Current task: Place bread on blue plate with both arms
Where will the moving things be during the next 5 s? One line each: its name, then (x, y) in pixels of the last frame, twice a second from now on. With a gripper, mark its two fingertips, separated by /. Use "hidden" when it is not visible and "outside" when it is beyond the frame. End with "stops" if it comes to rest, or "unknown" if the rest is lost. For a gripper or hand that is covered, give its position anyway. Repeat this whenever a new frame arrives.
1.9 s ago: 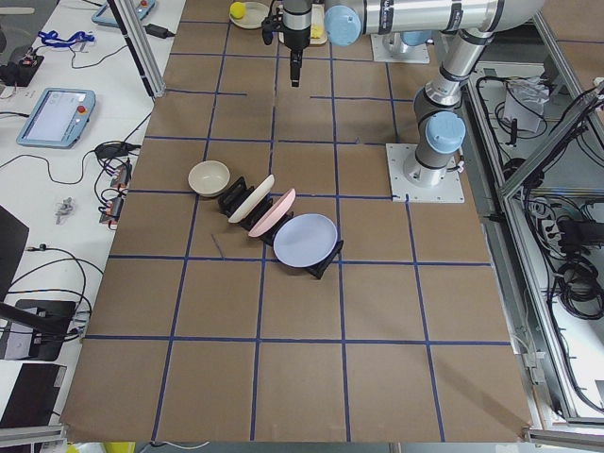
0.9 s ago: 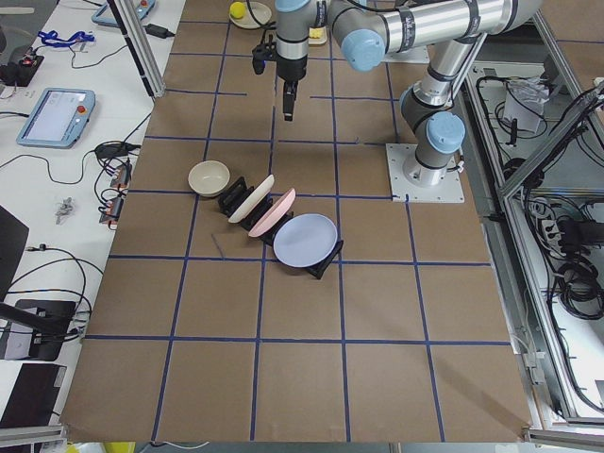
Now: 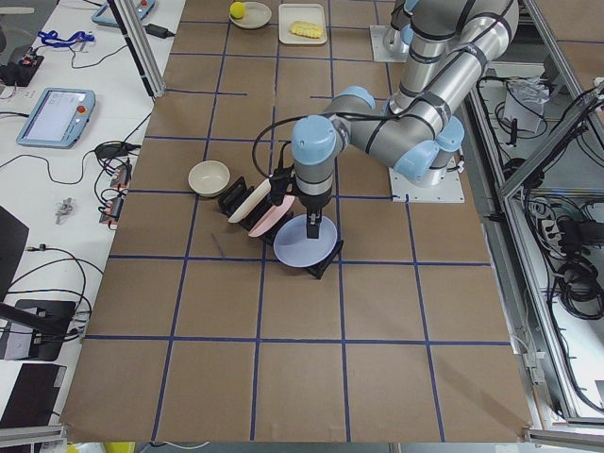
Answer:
blue plate: (305, 240) (305, 240) (305, 240) (305, 240) (305, 240) (306, 239) (309, 235) (331, 215) (326, 179) (296, 136) (266, 93)
robot's left gripper: (315, 237)/(317, 207) (304, 273)/(308, 243) (296, 275)/(298, 246) (295, 277)/(297, 253) (297, 274)/(298, 258) (300, 265)/(300, 261) (302, 262)/(302, 261) (323, 244)/(323, 243) (319, 191)/(319, 190) (281, 138)/(281, 137) (266, 106)/(266, 105)

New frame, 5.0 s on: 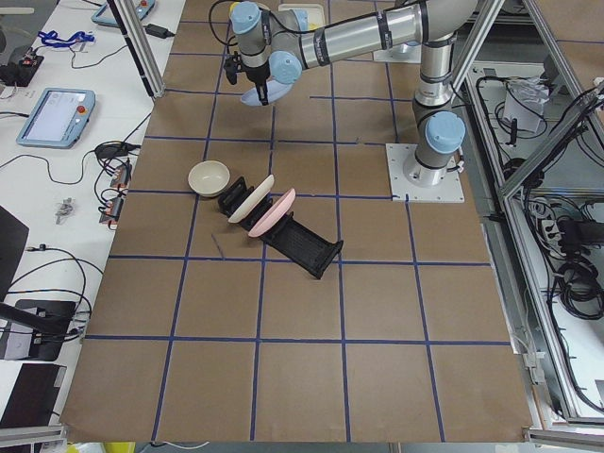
blue plate: (266, 93) (273, 90) (279, 89) stops
robot's left gripper: (266, 106)/(266, 105) (271, 100)/(271, 99) (275, 101)/(275, 98) (272, 105)/(271, 90) (276, 102)/(275, 85) (286, 90)/(284, 72) (299, 78)/(297, 60) (302, 79)/(300, 60) stops
robot's right gripper: (293, 1)/outside (294, 1)/outside (294, 1)/outside (295, 1)/outside outside (306, 11)/outside (311, 25)/(318, 12) (306, 36)/(313, 24) (308, 38)/(312, 31) (306, 23)/(307, 21) (295, 15)/(296, 14)

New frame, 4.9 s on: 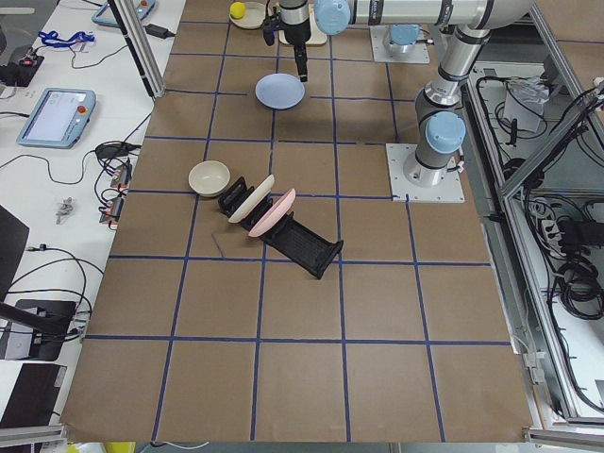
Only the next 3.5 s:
yellow bread: hidden hidden (282, 66) (285, 83) (287, 89) stops
robot's right gripper: (298, 13)/(299, 11) (289, 36)/(289, 34) (287, 74)/(287, 72) (291, 87)/(291, 85) (286, 83)/(286, 71) (280, 31)/(282, 17) outside outside

